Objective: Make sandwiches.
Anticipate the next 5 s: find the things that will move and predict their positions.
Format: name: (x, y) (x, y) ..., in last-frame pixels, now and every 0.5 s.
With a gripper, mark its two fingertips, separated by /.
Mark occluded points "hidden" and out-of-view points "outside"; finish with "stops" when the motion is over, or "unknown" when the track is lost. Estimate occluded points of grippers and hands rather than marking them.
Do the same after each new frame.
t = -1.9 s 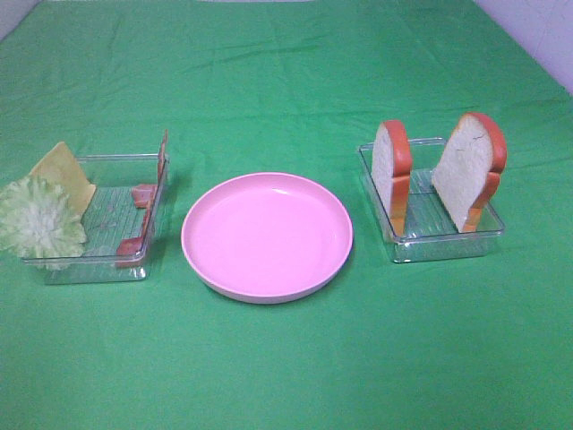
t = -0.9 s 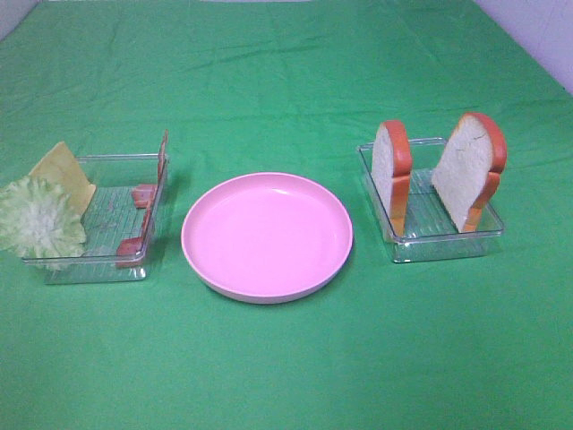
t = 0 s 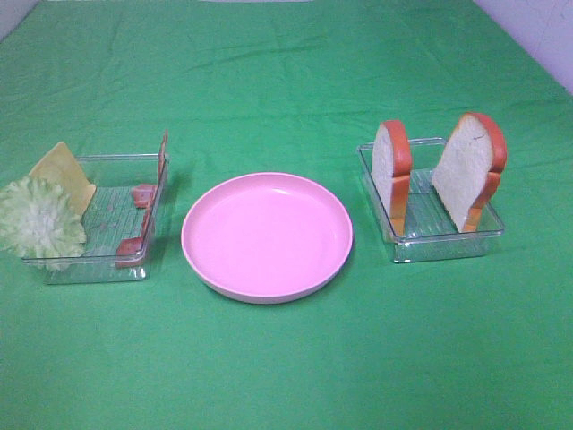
bread slice: (391, 176) (391, 176) (391, 176) (391, 176) (391, 176) (391, 176) (393, 178) (396, 179) (382, 167) (342, 135) (284, 147)
right gripper: outside outside outside outside (396, 96)/(459, 99) (375, 134)/(434, 134) (373, 161)/(418, 157) (388, 168)/(416, 160) (376, 154)/(403, 146) (344, 119)/(375, 116) (292, 129)/(323, 135)

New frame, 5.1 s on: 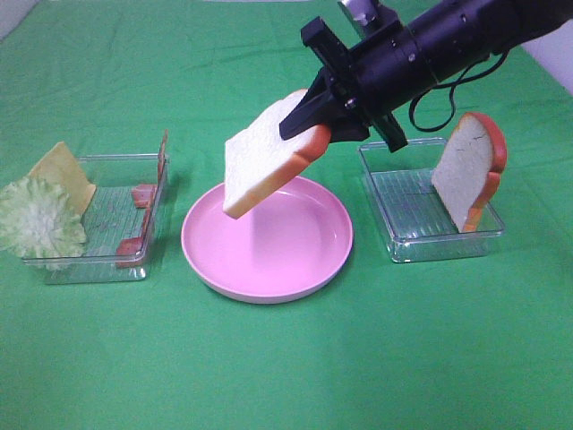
bread slice: (275, 153) (246, 204) (245, 207) (258, 214) (270, 222) (275, 234) stops
right gripper: (283, 136)/(313, 143) (256, 187)/(283, 196) (255, 191)/(282, 201) (259, 188)/(300, 204) (268, 183)/(321, 203) (306, 156)/(362, 165) (380, 128)/(446, 128) (492, 147)/(571, 134) outside outside outside

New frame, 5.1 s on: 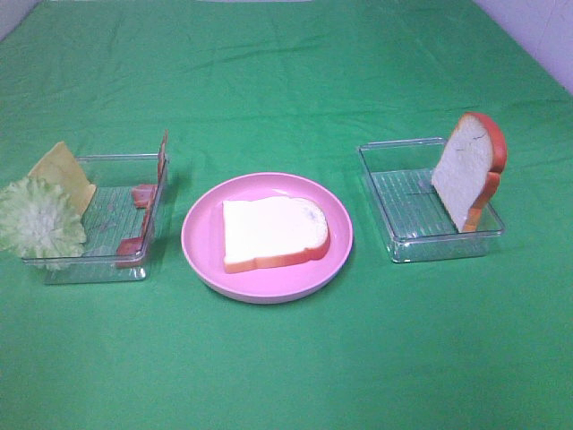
green lettuce leaf: (39, 221) (39, 221) (39, 221) (39, 221) (39, 221) (39, 221) (40, 221) (42, 218) (41, 210) (62, 152) (129, 107)
left gripper: outside outside outside (0, 199)/(20, 194) (0, 210)/(32, 205) (0, 221)/(39, 217) (2, 222)/(28, 219) (10, 219)/(24, 216) (22, 207)/(29, 204) (50, 147)/(56, 142) (120, 101)/(126, 95)

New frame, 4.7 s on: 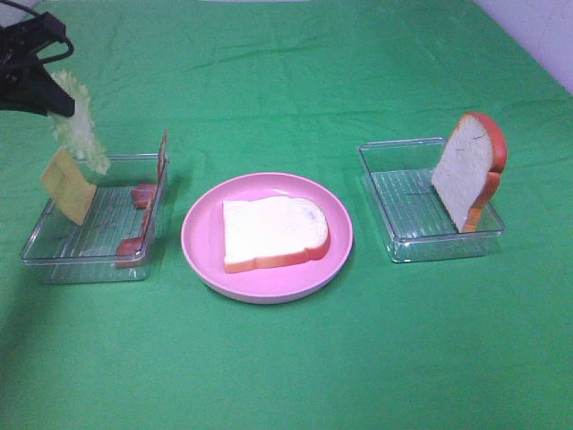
green lettuce leaf: (77, 121) (175, 95) (267, 86) (300, 172) (297, 196) (289, 211) (276, 222) (269, 224) stops
left gripper: (67, 116)/(73, 109) (166, 89)/(172, 82) (260, 80)/(267, 73) (295, 169)/(302, 163) (293, 194)/(299, 187) (273, 208)/(280, 202) (242, 210)/(279, 203) (230, 200)/(289, 192) (206, 154)/(274, 147) (172, 90)/(248, 87) (152, 89)/(226, 86)

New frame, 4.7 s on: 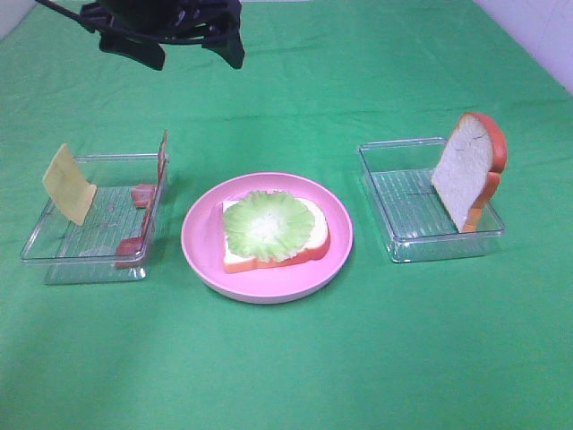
bacon strip: (154, 175) (154, 175) (154, 175) (154, 175) (154, 175) (154, 175) (154, 172) (162, 152) (231, 107) (290, 102) (335, 159)
left gripper: (160, 69)/(239, 67) (149, 99)/(220, 95) (137, 129)/(201, 124) (131, 153)/(188, 148) (139, 157)/(179, 153) (147, 155)/(166, 153) (156, 151)/(163, 150) (163, 130)/(169, 129) (213, 82)/(219, 79) (275, 77)/(282, 73) (324, 135)/(331, 131)

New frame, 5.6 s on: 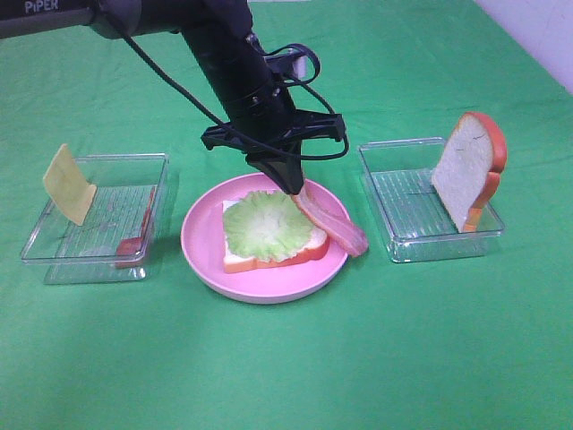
bacon strip: (327, 219) (296, 212) (287, 216) stops
left gripper: (292, 193)/(299, 192) (257, 188)/(265, 187) (243, 185)/(263, 188) (231, 177)/(274, 184) (209, 132)/(268, 140) (172, 102)/(240, 110) (123, 118)/(197, 127) (75, 154)/(153, 163) (83, 185)/(158, 187) (101, 216)/(171, 218) (116, 216)/(154, 218)

